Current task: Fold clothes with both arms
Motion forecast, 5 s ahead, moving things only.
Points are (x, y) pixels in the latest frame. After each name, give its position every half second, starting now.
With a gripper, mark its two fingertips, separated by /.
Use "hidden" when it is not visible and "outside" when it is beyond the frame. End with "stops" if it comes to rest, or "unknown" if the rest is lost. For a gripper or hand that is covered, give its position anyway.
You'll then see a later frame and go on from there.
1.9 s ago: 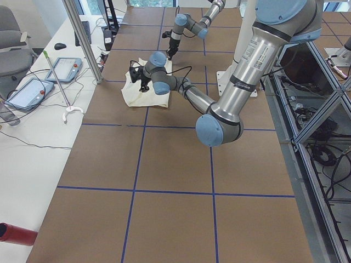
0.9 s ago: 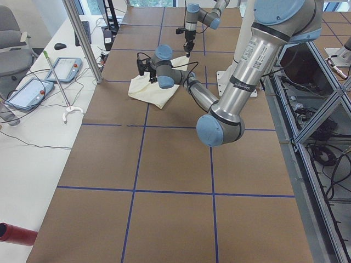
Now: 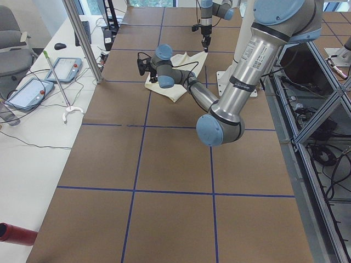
cream shirt: (177, 76) (188, 73) (189, 73) (190, 73) (191, 73) (191, 73) (191, 73) (182, 75) (174, 78) (168, 82) (167, 82)
robot's left gripper: (150, 81)/(148, 70) (154, 79)/(151, 68) (171, 79)/(167, 68) (187, 87)/(181, 78) (191, 94)/(186, 87) (190, 98)/(185, 92) (187, 98)/(186, 97) (177, 95)/(177, 95) (145, 87)/(145, 87) (131, 85)/(131, 84) (141, 80)/(139, 71)
robot's right gripper: (206, 53)/(206, 53) (219, 51)/(219, 51) (221, 53)/(222, 51) (202, 50)/(206, 47) (188, 49)/(193, 46) (187, 50)/(191, 47) (187, 50)/(191, 47) (186, 49)/(191, 46) (186, 50)/(190, 47) (185, 51)/(189, 49) (183, 62)/(187, 58)

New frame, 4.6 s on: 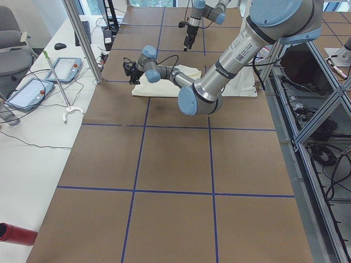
robot's left gripper: (131, 84)/(131, 82) (142, 79)/(140, 71) (147, 79)/(145, 70) (148, 79)/(146, 70) (149, 79)/(147, 69) (149, 78)/(147, 69) (149, 77)/(147, 67) stops
robot's right gripper: (185, 52)/(189, 50) (184, 64)/(187, 59) (188, 72)/(187, 64) (190, 77)/(188, 68) (192, 76)/(189, 67) (192, 76)/(189, 67) (193, 71)/(190, 63) (194, 62)/(190, 53) (192, 68)/(194, 60) (190, 73)/(196, 70) (190, 72)/(196, 69)

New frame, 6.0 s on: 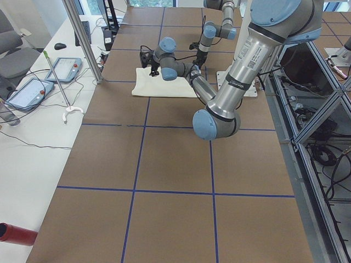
robot's left gripper: (150, 75)/(148, 65) (150, 75)/(148, 65) (152, 76)/(149, 66) (176, 85)/(172, 76) (195, 93)/(190, 86) (201, 97)/(195, 90) (204, 97)/(200, 91) (204, 97)/(200, 93) (203, 97)/(200, 93) (201, 93)/(201, 92) (204, 87)/(204, 87)
robot's right gripper: (193, 72)/(199, 69) (195, 72)/(197, 71) (196, 70)/(197, 70) (197, 68)/(197, 68) stops

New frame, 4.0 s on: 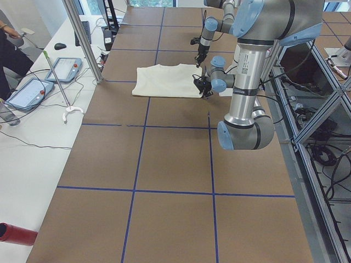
cream shirt: (167, 81) (170, 81) (173, 81) (175, 80) (174, 80) (169, 80) (166, 80) (164, 81) (162, 81) stops
robot's left gripper: (203, 97)/(200, 93) (201, 92)/(201, 92) (204, 87)/(204, 87) (208, 82)/(208, 82) (193, 77)/(193, 77) (178, 74)/(178, 74) (165, 77)/(165, 77) (155, 81)/(155, 81) (150, 86)/(150, 85) (142, 87)/(141, 85) (144, 82)/(142, 74)
robot's right gripper: (197, 68)/(197, 68) (197, 68)/(197, 68) (199, 66)/(199, 66) (206, 61)/(206, 61) (195, 56)/(195, 56) (181, 53)/(181, 53) (167, 57)/(168, 57) (158, 60)/(158, 60) (155, 63)/(155, 63) (149, 65)/(149, 65) (141, 61)/(148, 60)

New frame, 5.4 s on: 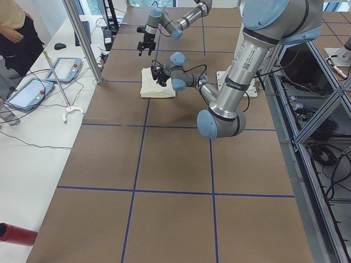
robot's left gripper: (158, 84)/(158, 83) (162, 91)/(162, 91) (162, 92)/(162, 92) (160, 89)/(160, 89) (151, 104)/(151, 104) (141, 126)/(141, 126) (131, 148)/(132, 146) (131, 169)/(136, 152) (152, 172)/(156, 153) (161, 176)/(164, 157) (160, 174)/(164, 155)
robot's right gripper: (140, 56)/(149, 56) (141, 55)/(149, 55) (141, 55)/(149, 55) (142, 51)/(150, 50) (147, 35)/(153, 33) (154, 15)/(156, 13) (157, 10)/(158, 6) (162, 6)/(161, 1) (166, 7)/(166, 2) (168, 8)/(168, 3) (168, 8)/(168, 4)

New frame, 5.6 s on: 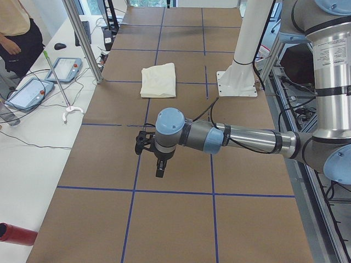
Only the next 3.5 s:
robot's left gripper: (159, 174)/(163, 155) (159, 172)/(163, 153) (158, 170)/(163, 152) (159, 169)/(163, 150) (159, 167)/(164, 148) stops

